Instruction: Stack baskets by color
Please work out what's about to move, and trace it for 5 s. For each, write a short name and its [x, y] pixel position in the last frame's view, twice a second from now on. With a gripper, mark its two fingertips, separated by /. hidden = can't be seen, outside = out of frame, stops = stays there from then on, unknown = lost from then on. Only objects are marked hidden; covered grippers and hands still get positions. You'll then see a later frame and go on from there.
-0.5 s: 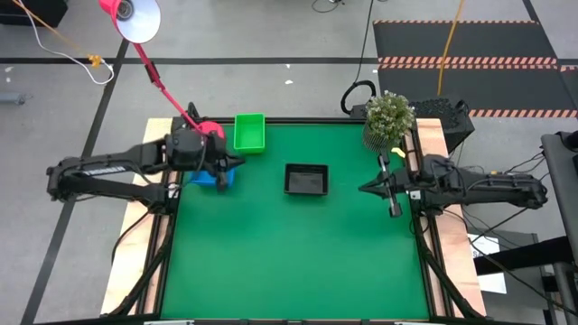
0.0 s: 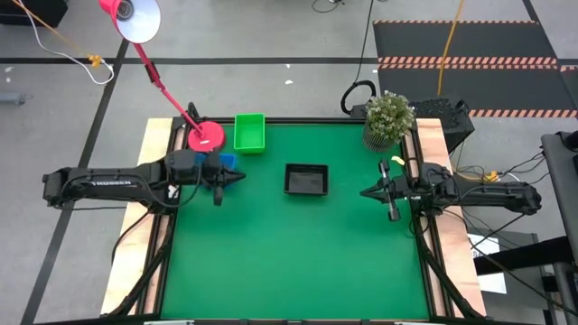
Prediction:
robot's left gripper: [246, 176]/[246, 176] [239, 177]/[239, 177] [239, 177]/[239, 177] [235, 179]/[235, 180] [230, 185]/[230, 185] [231, 185]/[231, 185] [226, 182]/[226, 182] [226, 189]/[226, 189] stops

